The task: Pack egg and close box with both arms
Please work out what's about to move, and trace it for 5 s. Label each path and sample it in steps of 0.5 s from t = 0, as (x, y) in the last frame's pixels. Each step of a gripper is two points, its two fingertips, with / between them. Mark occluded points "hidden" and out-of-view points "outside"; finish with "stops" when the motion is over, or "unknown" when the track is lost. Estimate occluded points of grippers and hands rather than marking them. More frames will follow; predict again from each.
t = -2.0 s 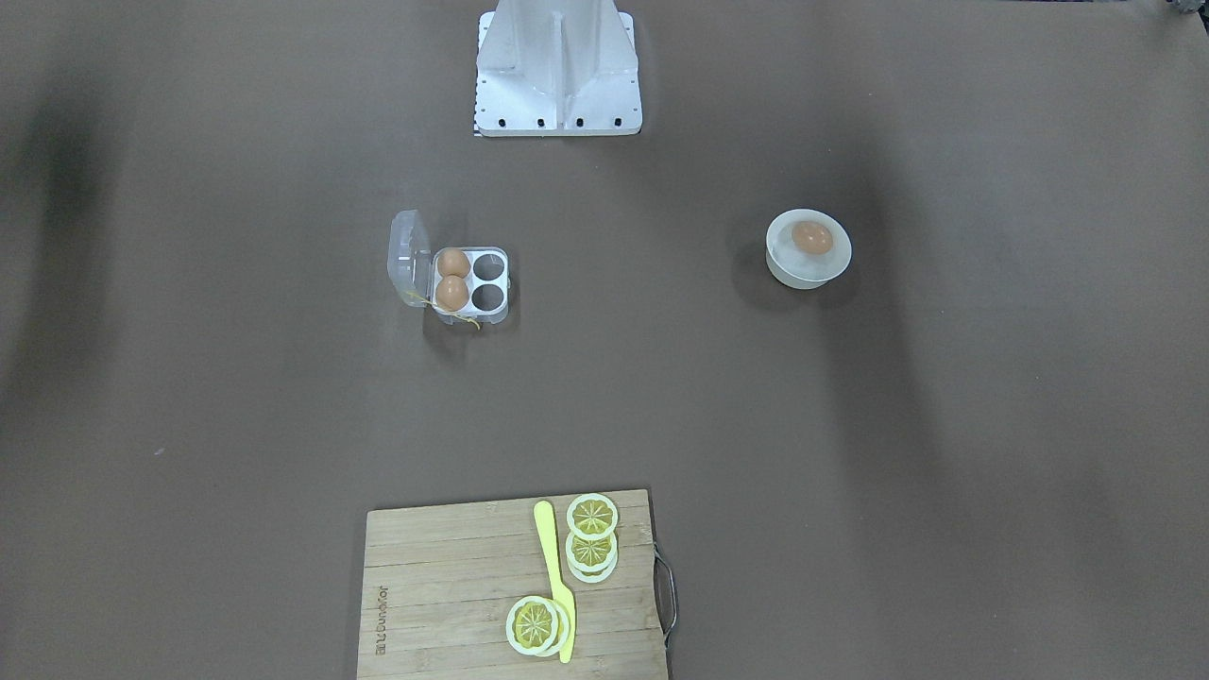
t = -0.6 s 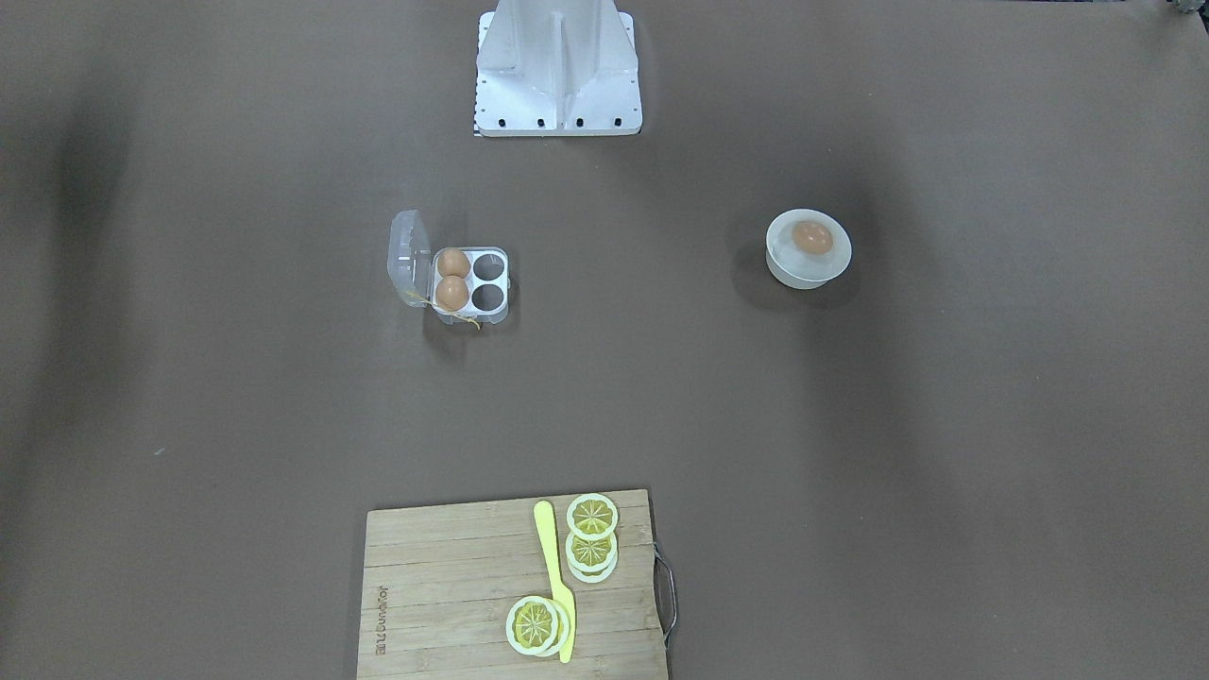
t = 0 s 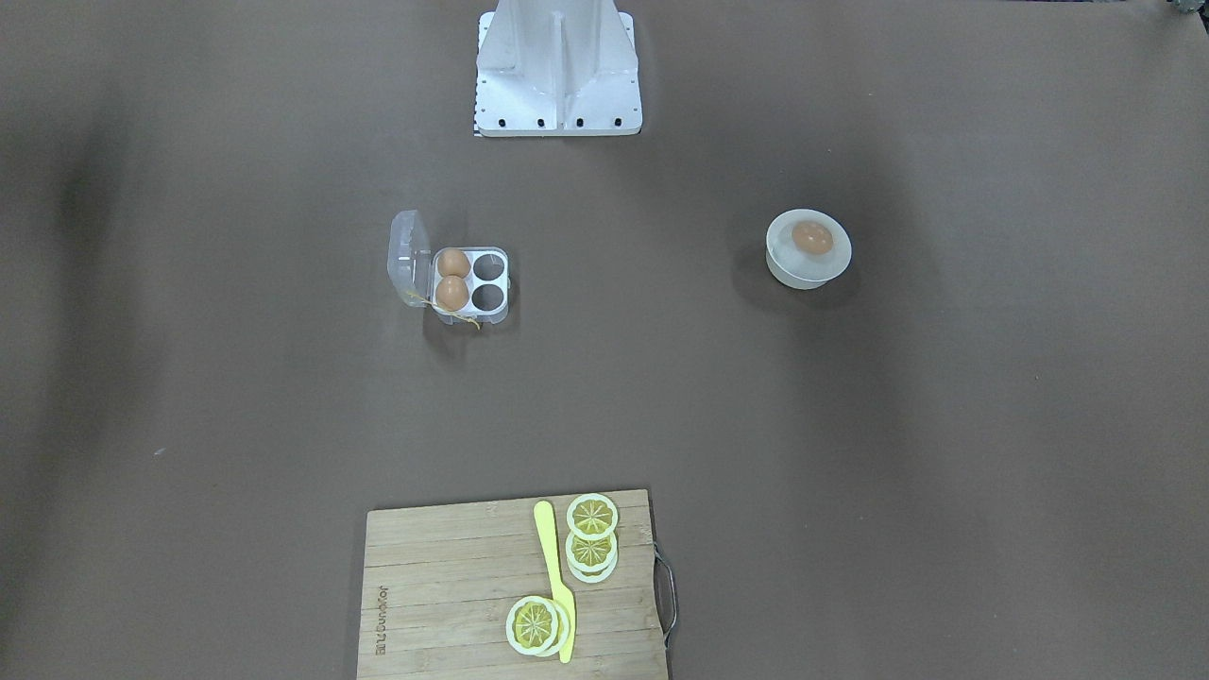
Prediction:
robot's left gripper: outside (1155, 281)/(1085, 233) (1001, 270)/(942, 229) (894, 233)/(840, 219) (847, 226)/(801, 232) (833, 227)/(788, 237) (822, 232)/(779, 243) (821, 236)/(778, 248) (814, 244)/(774, 255) (801, 247)/(778, 254) (806, 242)/(780, 244)
robot's right gripper: outside outside (22, 259)/outside (33, 261)/outside (33, 262)/outside (36, 263)/outside (40, 264)/outside stops

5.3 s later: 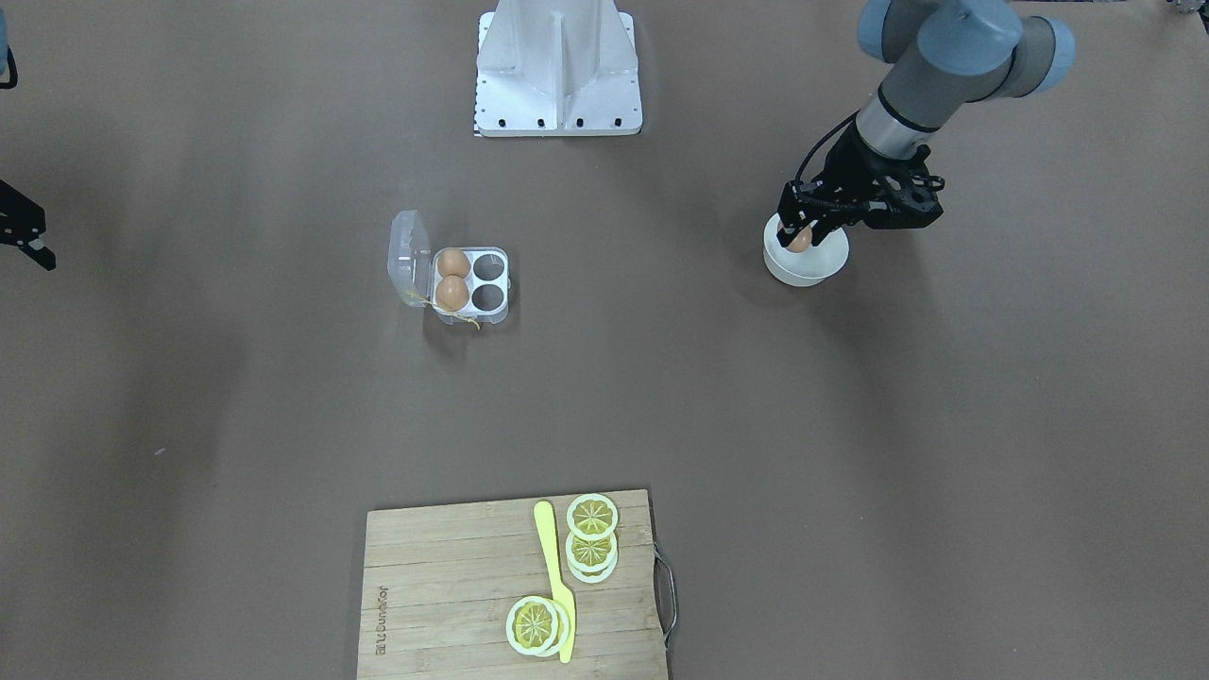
brown egg: (799, 238) (695, 256) (602, 266) (534, 258) (486, 255) (482, 260) (482, 261) (479, 256) (482, 257) stops
robot's left gripper: (804, 245)/(775, 240) (704, 261)/(671, 243) (614, 294)/(587, 271) (536, 275)/(514, 249) (487, 271)/(466, 244) (486, 275)/(465, 249) (488, 276)/(467, 251) (485, 271)/(465, 246) (481, 266)/(461, 241) (479, 266)/(451, 231) (476, 266)/(447, 230)

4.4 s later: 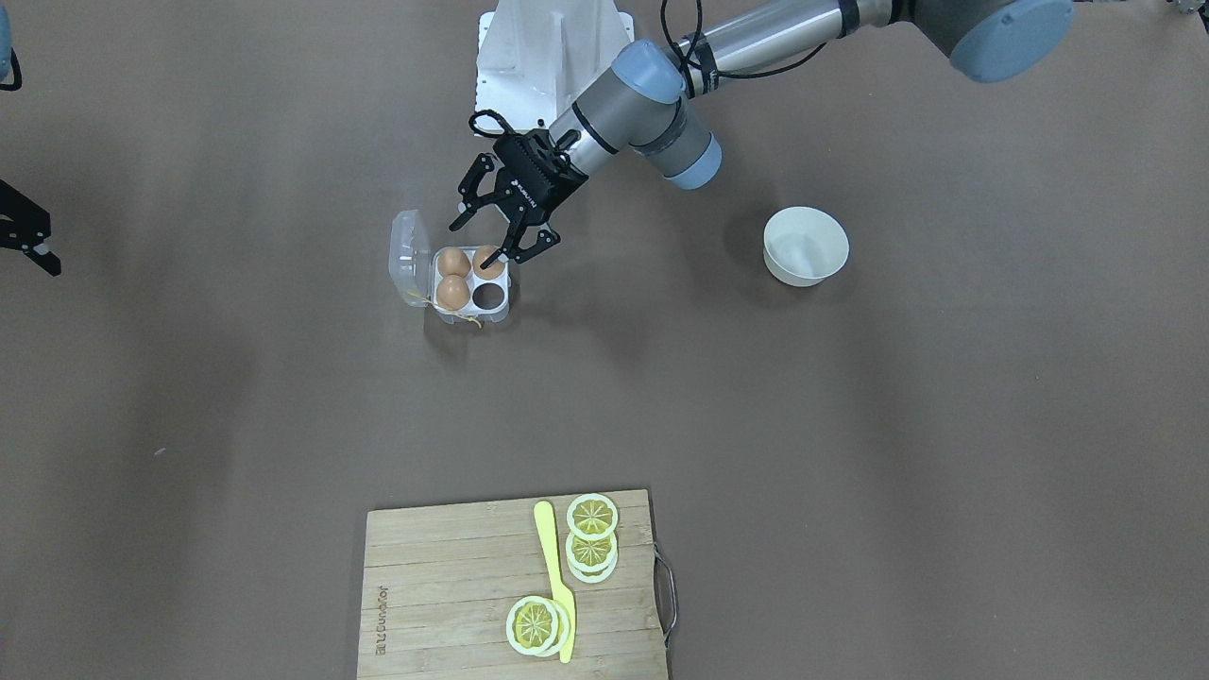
clear plastic egg box lid: (410, 259) (410, 259) (410, 259) (410, 259) (410, 259) (411, 258) (415, 257) (449, 264) (468, 274) stops
robot's left gripper: (479, 266)/(452, 232) (477, 266)/(447, 229) (481, 280)/(453, 250) (538, 301)/(501, 271) (715, 330)/(658, 293) (899, 348)/(846, 326) (979, 355)/(926, 336) (986, 357)/(933, 338) (1010, 362)/(957, 346) (1153, 375)/(1086, 360) outside
robot's right gripper: (51, 272)/outside (52, 272)/outside (64, 272)/outside (141, 270)/(56, 300) (236, 262)/(176, 283) (303, 257)/(301, 258) (384, 237)/(384, 237) (453, 217)/(453, 217) (478, 209)/(478, 209) (466, 224)/(466, 224) (418, 261)/(382, 264)

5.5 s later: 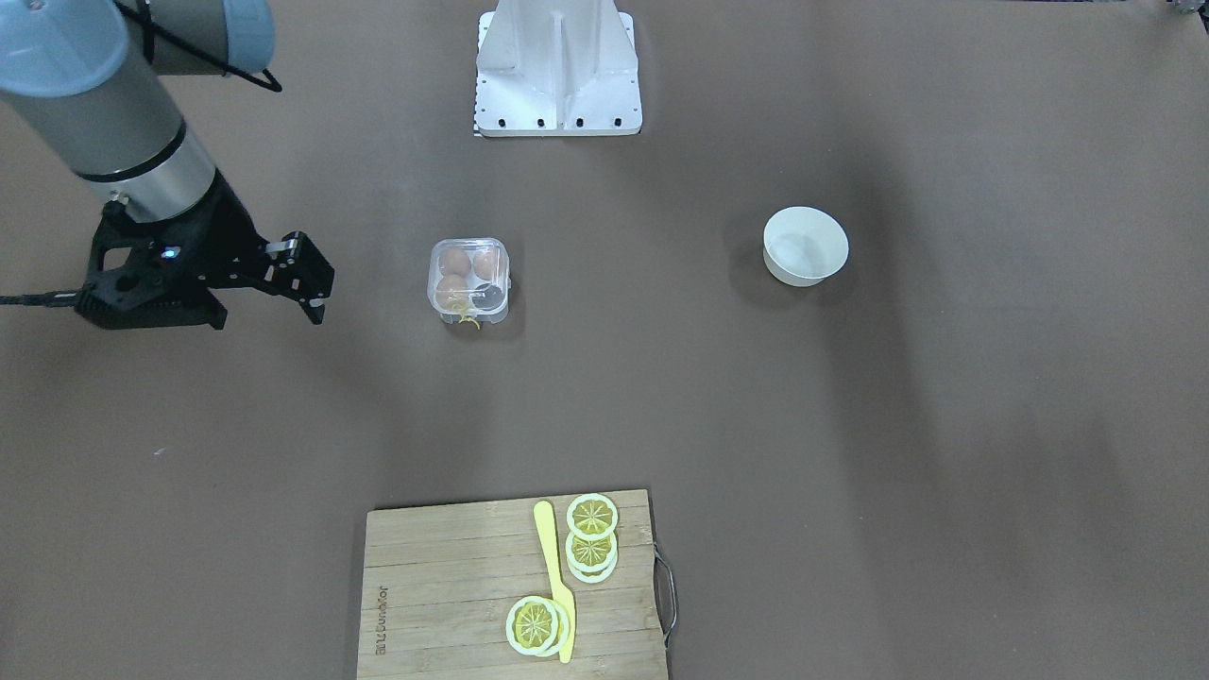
robot's right gripper: (315, 318)/(225, 323) (190, 369)/(90, 378) (37, 390)/outside outside outside outside stops

